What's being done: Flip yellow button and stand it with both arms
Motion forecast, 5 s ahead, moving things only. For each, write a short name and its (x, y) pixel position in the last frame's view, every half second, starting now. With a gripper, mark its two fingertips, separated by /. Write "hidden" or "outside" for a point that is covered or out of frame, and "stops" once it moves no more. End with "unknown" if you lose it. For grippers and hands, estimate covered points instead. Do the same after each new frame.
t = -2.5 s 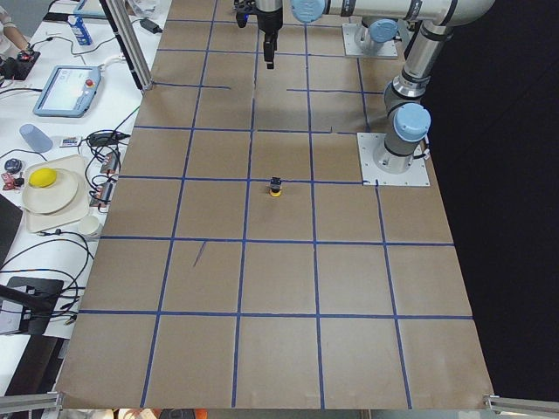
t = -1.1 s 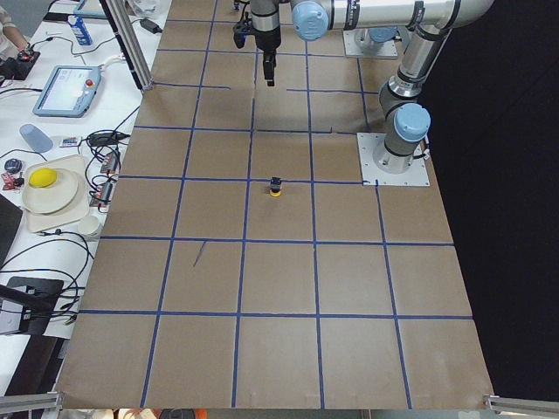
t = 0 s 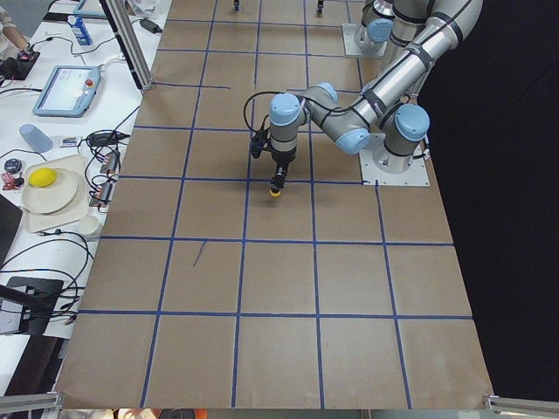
yellow push button with black body: (275, 187) (275, 187) (275, 187) (275, 186) (274, 181) (281, 151) (281, 112) (278, 69) (275, 26) (275, 17) (276, 10)
left gripper: (275, 190)/(276, 182) (274, 189)/(275, 182) (273, 188)/(274, 182) (272, 187)/(273, 181) (272, 181)/(272, 177) (278, 155)/(279, 151) (279, 115)/(280, 113) (277, 70)/(278, 71) (276, 25)/(276, 29) (276, 17)/(276, 21) (276, 9)/(276, 14)

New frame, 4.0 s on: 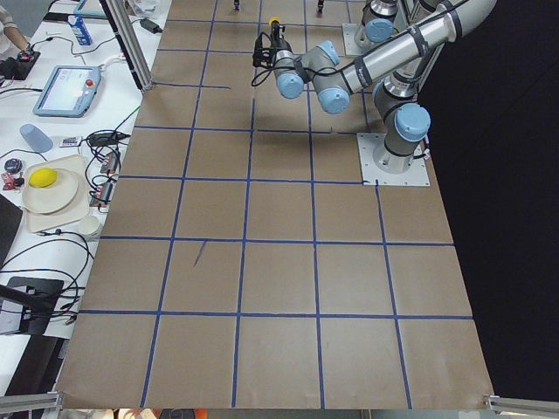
yellow push button with black body: (275, 24) (275, 17) (276, 10) (276, 2) (277, 1) (277, 1) (277, 1) (277, 1) hidden hidden hidden
left gripper: (276, 24)/(276, 28) (276, 16)/(276, 21) (276, 9)/(276, 14) (276, 2)/(276, 6) (278, 1)/(278, 5) (278, 1)/(278, 5) (277, 0)/(277, 8) (274, 13)/(275, 19) (270, 46)/(271, 46) (267, 74)/(268, 68) (270, 69)/(271, 64)

